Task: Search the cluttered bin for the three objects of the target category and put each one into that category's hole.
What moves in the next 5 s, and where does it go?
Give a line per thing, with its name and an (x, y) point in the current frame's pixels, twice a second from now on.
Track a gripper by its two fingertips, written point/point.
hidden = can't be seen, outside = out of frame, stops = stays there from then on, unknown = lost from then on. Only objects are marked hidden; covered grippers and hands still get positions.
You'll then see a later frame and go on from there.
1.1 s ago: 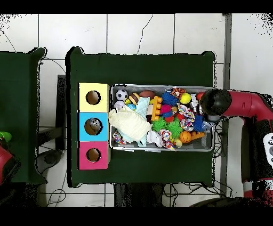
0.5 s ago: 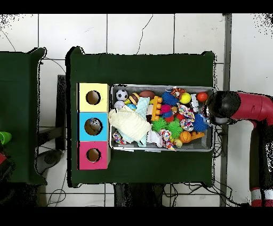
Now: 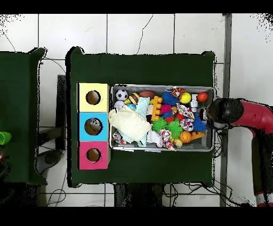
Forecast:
crumpled clear plastic bottle: (201, 112) (200, 112) (199, 113) (199, 113) (202, 112) (199, 111) (177, 110) (151, 111) hidden hidden hidden
robot gripper: (199, 107)/(199, 121) (198, 109)/(198, 122) (197, 110)/(197, 120) (199, 112)/(199, 117) (203, 112)/(203, 117) (202, 110)/(202, 116) (179, 110)/(179, 115) (136, 114)/(136, 120) (104, 122)/(104, 127) (84, 128)/(84, 133) (82, 129)/(83, 135)

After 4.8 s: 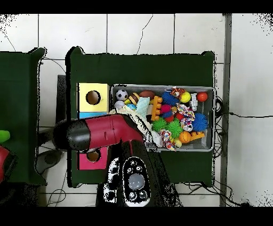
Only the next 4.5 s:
robot gripper: (81, 129)/(81, 134) (83, 130)/(84, 135) (89, 126)/(90, 131) (87, 122)/(88, 127) (90, 119)/(91, 124) (92, 117)/(92, 122) (91, 114)/(91, 121) (90, 110)/(90, 124) (89, 110)/(89, 124) (98, 109)/(97, 123)

